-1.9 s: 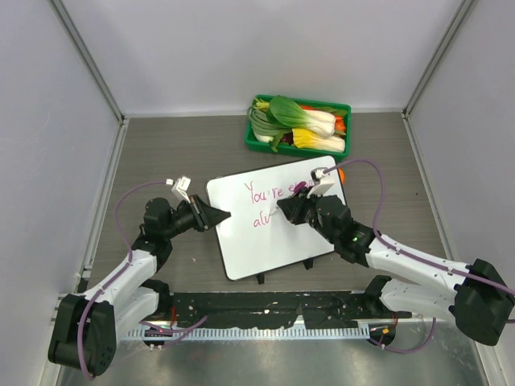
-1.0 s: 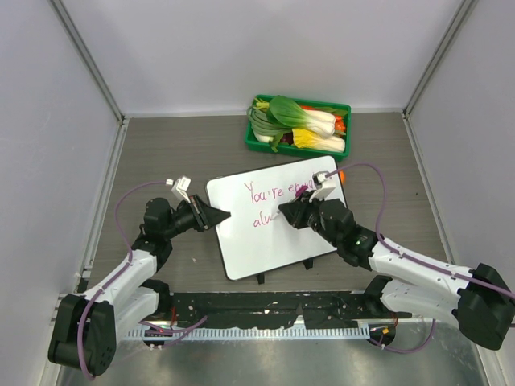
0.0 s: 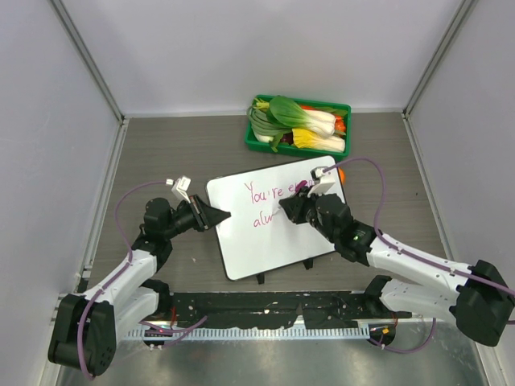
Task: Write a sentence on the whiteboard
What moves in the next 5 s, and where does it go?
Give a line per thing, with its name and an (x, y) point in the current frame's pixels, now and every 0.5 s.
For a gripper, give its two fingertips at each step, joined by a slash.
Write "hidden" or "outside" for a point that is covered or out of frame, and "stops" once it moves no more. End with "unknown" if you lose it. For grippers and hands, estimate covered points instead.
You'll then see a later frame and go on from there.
robot's right gripper: (283, 201)/(285, 200) (286, 200)/(289, 200) (285, 200)/(288, 200) (284, 203)/(286, 203) (285, 206)/(288, 205) (287, 201)/(289, 201) (287, 201)/(289, 201) (288, 204)/(290, 204) (293, 203)/(295, 203) (292, 201)/(294, 201) (288, 198)/(290, 198)

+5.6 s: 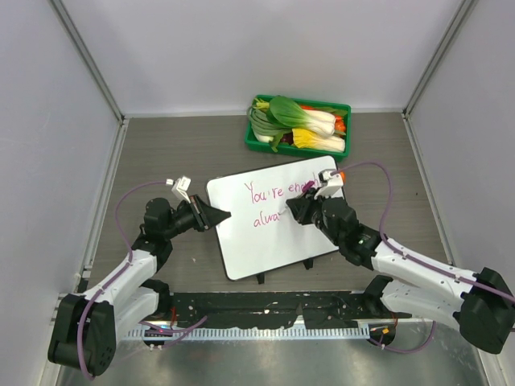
white marker with magenta cap: (296, 198) (299, 197) (302, 196) (301, 195) (300, 199) (300, 203) (298, 209) (296, 210) (304, 200) (307, 196) (307, 194)
robot's right gripper: (290, 201)/(292, 200) (293, 204)/(296, 203) (296, 198)/(298, 198) (294, 197)/(296, 197) (293, 200)/(296, 200) (293, 206)/(295, 206) (291, 212)/(294, 212) (288, 213)/(290, 212) (297, 200)/(299, 200) (299, 199)/(301, 199) (299, 196)/(301, 196)

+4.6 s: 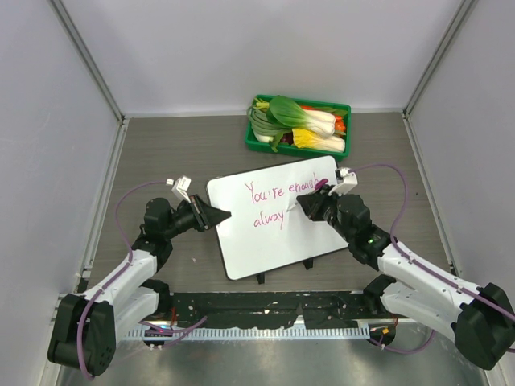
white marker with magenta cap: (307, 195) (307, 193) (307, 195) (306, 197) (305, 199) (306, 198) (308, 198) (310, 197) (314, 194) (317, 194) (320, 199)
robot's left gripper: (226, 213)/(228, 213) (226, 213)/(228, 213) (226, 213)/(228, 213) (226, 213)/(228, 213) (226, 213)/(228, 213) (226, 213)/(229, 213) (226, 213)/(229, 213) (226, 213)/(229, 213) (226, 213)/(229, 213) (226, 213)/(228, 213) (216, 217)/(226, 217)
robot's right gripper: (299, 197)/(302, 198) (298, 195)/(300, 195) (297, 197)/(300, 197) (300, 200)/(302, 201) (297, 202)/(299, 202) (299, 198)/(302, 198) (305, 199)/(307, 199) (303, 200)/(305, 201) (304, 201)/(306, 201) (309, 194)/(311, 194) (311, 196)/(313, 196)

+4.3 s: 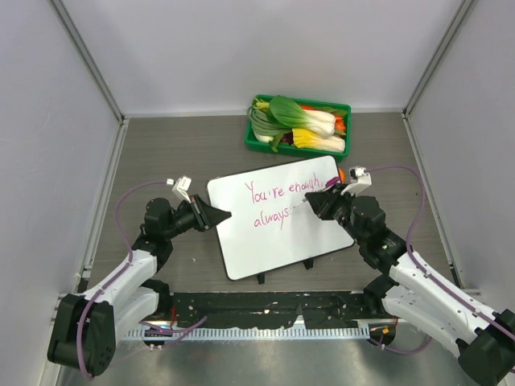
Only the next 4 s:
white marker with magenta cap: (316, 192) (319, 197) (322, 202) (324, 215) (327, 242) (334, 267) (336, 279) stops
robot's left gripper: (226, 213)/(229, 213) (221, 215)/(227, 214) (207, 216)/(224, 215) (194, 217)/(215, 213) (186, 202)/(207, 195) (188, 200)/(209, 193) (188, 200)/(209, 193) (186, 203)/(208, 195) (182, 207)/(205, 197)
robot's right gripper: (308, 194)/(310, 195) (310, 195)/(312, 195) (312, 200)/(315, 200) (316, 216)/(318, 217) (317, 250)/(319, 251) (321, 262)/(332, 270) (322, 248)/(340, 259) (321, 235)/(339, 244) (321, 206)/(347, 210)

